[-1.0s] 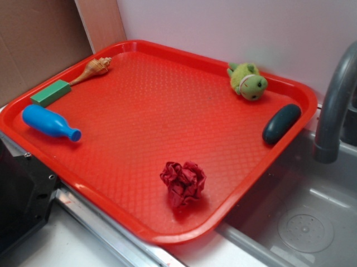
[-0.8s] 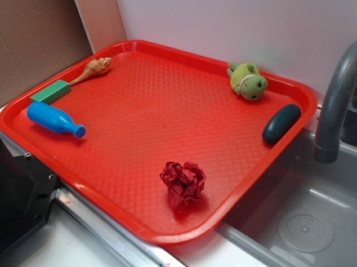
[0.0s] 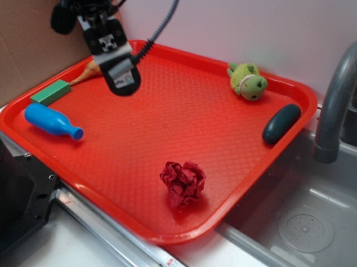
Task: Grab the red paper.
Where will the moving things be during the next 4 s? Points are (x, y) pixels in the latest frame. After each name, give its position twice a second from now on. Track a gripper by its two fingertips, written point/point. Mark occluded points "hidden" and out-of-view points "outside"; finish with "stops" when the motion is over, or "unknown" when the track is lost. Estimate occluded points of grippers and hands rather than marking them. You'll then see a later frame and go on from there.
crumpled red paper: (183, 183) (183, 183) (183, 183) (183, 183) (183, 183) (187, 182) (204, 179) (214, 173) (201, 148)
robot's right gripper: (123, 65)/(134, 90) (127, 68)/(137, 93) (201, 140)/(197, 171) (212, 155)/(200, 196) (176, 146)/(165, 195) (169, 158)/(164, 201) (208, 174)/(201, 217) (228, 188)/(222, 224) (199, 149)/(199, 177)

